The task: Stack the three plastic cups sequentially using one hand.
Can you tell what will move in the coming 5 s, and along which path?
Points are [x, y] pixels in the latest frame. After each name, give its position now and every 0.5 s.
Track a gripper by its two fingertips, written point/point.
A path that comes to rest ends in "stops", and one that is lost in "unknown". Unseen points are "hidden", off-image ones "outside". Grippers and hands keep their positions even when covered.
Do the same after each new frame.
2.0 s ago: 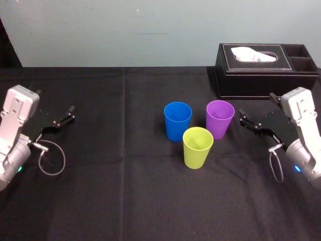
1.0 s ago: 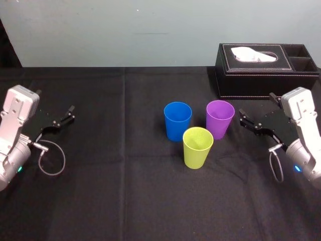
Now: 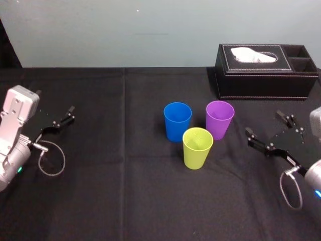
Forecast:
lime green plastic cup: [198, 147] [198, 147] [198, 147] [198, 147] [198, 147] [198, 147] [198, 147] [198, 146] [198, 130] [195, 118] [188, 109]
robot's right gripper: [247, 129]/[275, 115] [232, 156]/[257, 140] [212, 166]/[236, 150] [199, 161]/[223, 146] [189, 158]/[213, 143] [184, 151]/[208, 138] [182, 152]/[206, 138] [185, 149]/[203, 139] [188, 135]/[206, 124] [173, 111]/[192, 100] [167, 103]/[186, 92]

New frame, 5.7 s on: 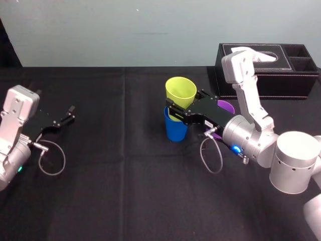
lime green plastic cup: [180, 98] [180, 99] [179, 106] [178, 117] stops
robot's right gripper: [168, 100]/[187, 91] [168, 102]/[187, 93] [166, 103]/[189, 92] [165, 103]/[191, 91] [187, 103]/[214, 90] [215, 126]/[241, 114] [221, 140]/[247, 129] [212, 138]/[237, 127] [207, 130]/[232, 120] [206, 119]/[231, 110] [203, 117]/[228, 108]

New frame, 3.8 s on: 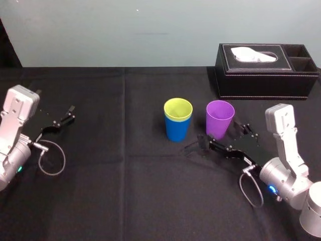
purple plastic cup: [219, 119] [219, 119] [219, 119] [220, 118] [222, 113] [217, 97] [202, 85] [190, 86] [182, 92] [181, 94] [180, 98]
robot's right gripper: [208, 134]/[233, 124] [206, 123]/[231, 114] [203, 117]/[228, 109] [204, 117]/[227, 109] [207, 115]/[226, 108] [205, 95]/[224, 88] [187, 82]/[206, 73] [171, 87]/[190, 77] [167, 92]/[186, 82] [166, 94]/[185, 85] [165, 98]/[184, 88]

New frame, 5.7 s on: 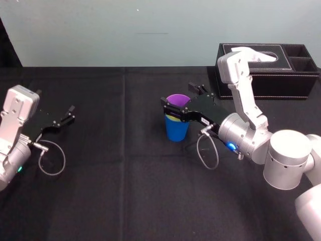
robot's right gripper: [162, 99]/[188, 87] [177, 96]/[203, 84] [207, 95]/[234, 87] [217, 109]/[246, 100] [215, 112]/[243, 103] stops

